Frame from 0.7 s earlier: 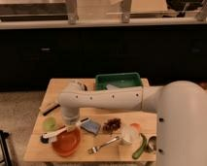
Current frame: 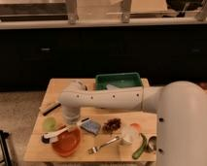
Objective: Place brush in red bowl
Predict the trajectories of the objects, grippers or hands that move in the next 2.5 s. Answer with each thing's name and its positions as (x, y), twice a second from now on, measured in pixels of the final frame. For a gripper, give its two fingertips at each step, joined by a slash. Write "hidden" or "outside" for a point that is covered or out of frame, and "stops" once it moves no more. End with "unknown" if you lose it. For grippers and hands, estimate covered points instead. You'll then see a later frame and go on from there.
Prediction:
white dish brush with dark bristles: (64, 131) (63, 134) (63, 137) (63, 137) (64, 137) (66, 138)
robot's right gripper: (69, 133)/(68, 130) (69, 134)/(68, 133) (68, 137)/(68, 136) (69, 139)/(67, 136) (74, 144)/(64, 130) (76, 146)/(63, 128)

